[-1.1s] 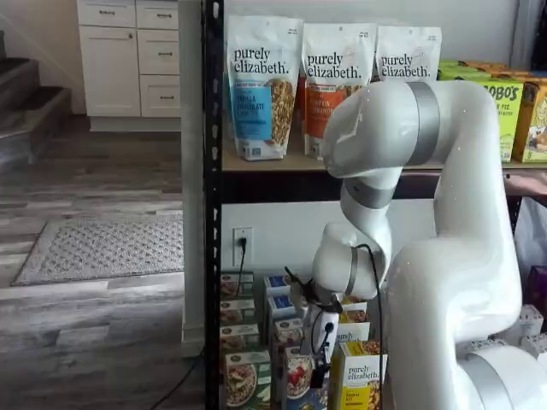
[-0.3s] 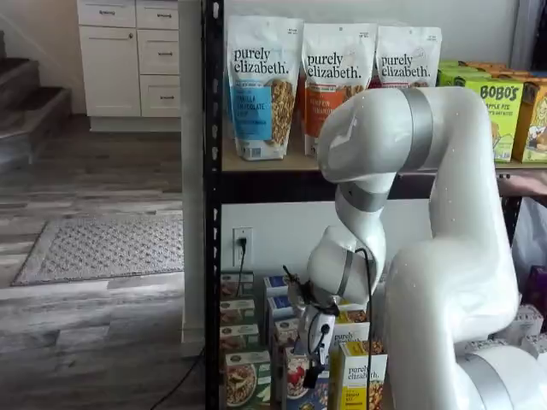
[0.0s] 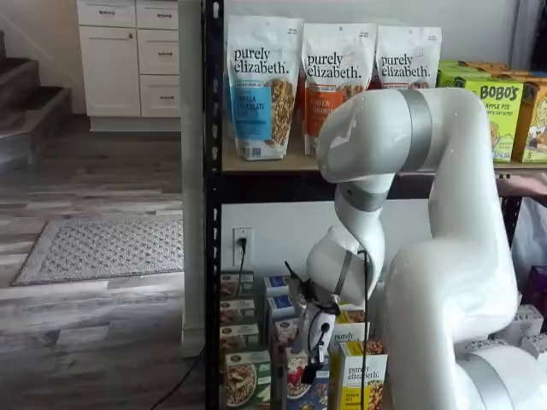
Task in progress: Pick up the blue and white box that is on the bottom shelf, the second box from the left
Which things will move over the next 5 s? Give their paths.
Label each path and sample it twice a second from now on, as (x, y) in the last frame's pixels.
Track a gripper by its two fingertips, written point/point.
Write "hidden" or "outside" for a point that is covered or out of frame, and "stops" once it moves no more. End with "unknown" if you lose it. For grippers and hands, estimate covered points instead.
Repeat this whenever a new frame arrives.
white gripper with black fingers: (307, 383)/(306, 364) (308, 377)/(308, 359) (309, 374)/(309, 356) (309, 372)/(308, 354) (307, 371)/(306, 355) (306, 375)/(306, 359) (307, 380)/(306, 365) (308, 383)/(307, 371) (308, 384)/(307, 375) stops

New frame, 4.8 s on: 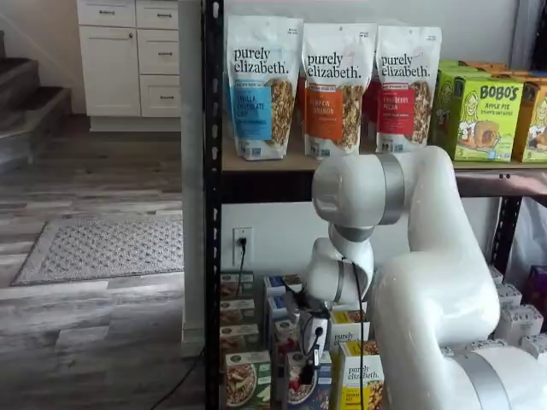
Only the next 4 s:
blue and white oatmeal box: (308, 389) (308, 389) (309, 391) (311, 393) (313, 395) (315, 391) (317, 380) (320, 370) (324, 364)
white gripper with black fingers: (305, 384)/(305, 378) (305, 383)/(305, 377) (306, 384)/(306, 378) (307, 387)/(307, 381) (309, 387)/(309, 381) (311, 382)/(311, 376) (313, 370)/(313, 365) (316, 357)/(316, 351) (321, 348)/(319, 342)

